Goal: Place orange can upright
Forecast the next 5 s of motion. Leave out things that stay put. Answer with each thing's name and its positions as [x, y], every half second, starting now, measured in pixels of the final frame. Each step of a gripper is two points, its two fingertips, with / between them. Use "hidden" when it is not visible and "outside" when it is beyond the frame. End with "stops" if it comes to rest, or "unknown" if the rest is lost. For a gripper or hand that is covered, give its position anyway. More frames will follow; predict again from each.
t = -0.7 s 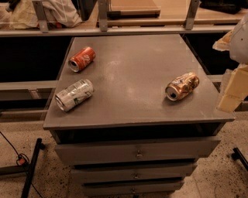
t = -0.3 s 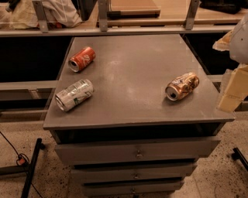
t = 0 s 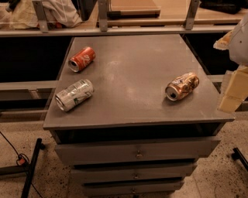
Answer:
orange can: [182, 87] [182, 87] [182, 87] [182, 87] [182, 87] [182, 87] [182, 87] [182, 87] [179, 84] [183, 76] [196, 68]
robot gripper: [214, 46]/[225, 111] [197, 51]/[219, 109] [181, 56]/[213, 107] [168, 62]/[209, 106] [162, 69]/[207, 107] [157, 77]/[202, 110] [152, 81]/[195, 111] [149, 84]/[188, 111] [150, 90]/[176, 106] [155, 93]/[164, 96] [160, 86]/[163, 88]

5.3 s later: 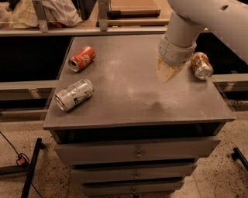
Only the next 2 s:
robot gripper: [160, 81]/[164, 83] [157, 73]/[160, 74] [157, 65]/[160, 68] [155, 60]/[160, 70] [154, 46]/[162, 80]

